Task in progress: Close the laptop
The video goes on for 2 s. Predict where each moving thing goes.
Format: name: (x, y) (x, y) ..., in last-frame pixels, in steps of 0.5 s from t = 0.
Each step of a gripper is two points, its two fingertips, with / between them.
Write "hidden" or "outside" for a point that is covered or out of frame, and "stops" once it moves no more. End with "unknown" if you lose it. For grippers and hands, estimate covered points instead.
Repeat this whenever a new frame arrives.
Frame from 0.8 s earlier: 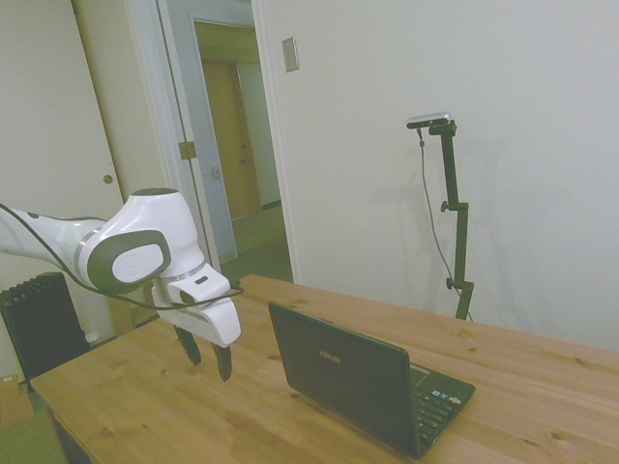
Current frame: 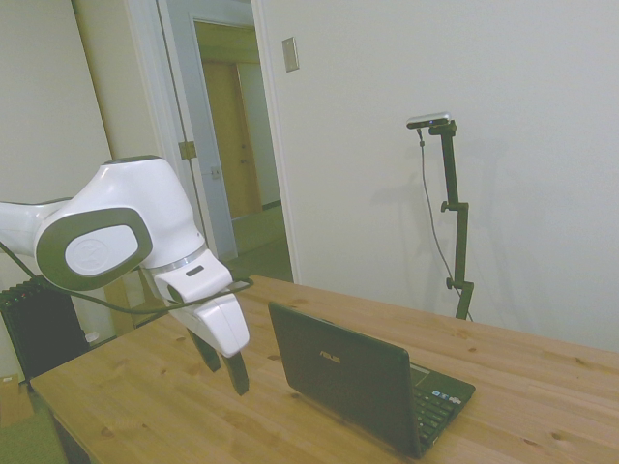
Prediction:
gripper: (242, 385)/(216, 365) (307, 402)/(277, 374) (333, 371)/(301, 351) (338, 353)/(314, 341) (371, 345)/(347, 332)

